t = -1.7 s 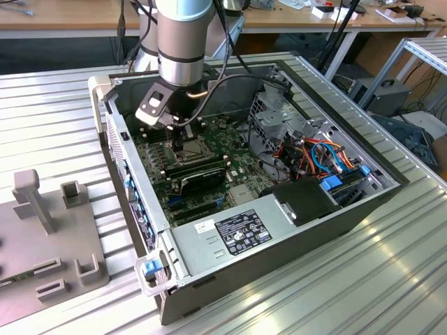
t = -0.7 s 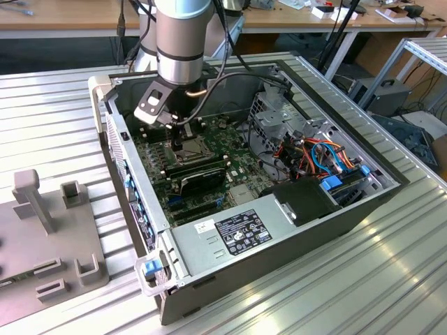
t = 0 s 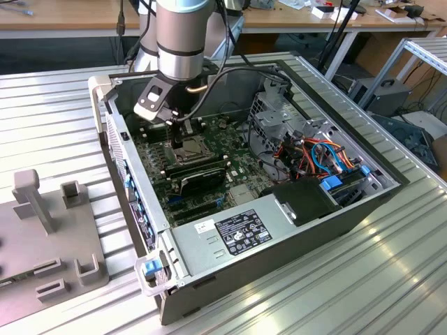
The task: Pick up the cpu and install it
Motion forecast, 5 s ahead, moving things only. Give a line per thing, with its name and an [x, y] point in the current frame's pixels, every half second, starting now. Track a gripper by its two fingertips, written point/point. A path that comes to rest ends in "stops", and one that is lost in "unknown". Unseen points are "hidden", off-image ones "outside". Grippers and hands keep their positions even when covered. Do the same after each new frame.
gripper: [177, 146]/[177, 146] [178, 142]/[178, 142] [181, 141]/[181, 141] [186, 140]/[186, 140] [191, 139]/[191, 139] [192, 139]/[192, 138] [192, 139]/[192, 138] [192, 139]/[192, 138] [191, 139]/[191, 139] [186, 140]/[186, 140] [179, 142]/[179, 142]

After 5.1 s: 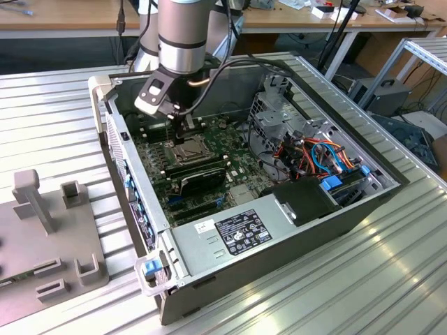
gripper: [178, 142]/[178, 142] [171, 144]/[171, 143] [167, 144]/[167, 144] [166, 143]/[165, 142] [163, 142]/[163, 142] [161, 139]/[161, 139] [160, 137]/[160, 137] stops

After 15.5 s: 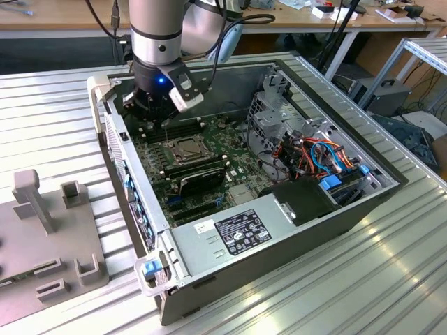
metal CPU socket lever: [166, 134] [166, 134] [166, 134] [166, 134] [166, 134] [167, 134] [169, 134] [172, 133] [175, 133] stops
gripper: [157, 131]/[157, 131] [157, 131]/[156, 131] [156, 130]/[156, 130] [155, 129]/[155, 129] [155, 127]/[155, 127] [155, 127]/[155, 127] [155, 126]/[155, 126] [158, 125]/[157, 125] [165, 124]/[165, 124] [170, 123]/[170, 123] [172, 124]/[172, 124]

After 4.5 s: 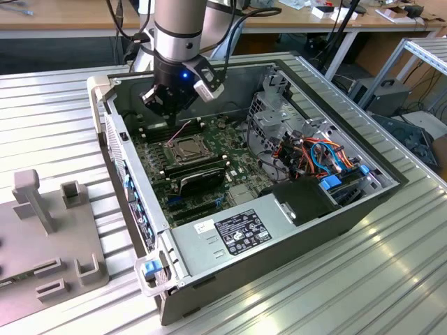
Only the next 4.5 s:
gripper: [170, 123]/[170, 123] [172, 124]/[172, 124] [175, 127]/[175, 127] [176, 127]/[176, 127] [176, 127]/[176, 127] [176, 128]/[176, 128] [177, 129]/[177, 129] stops

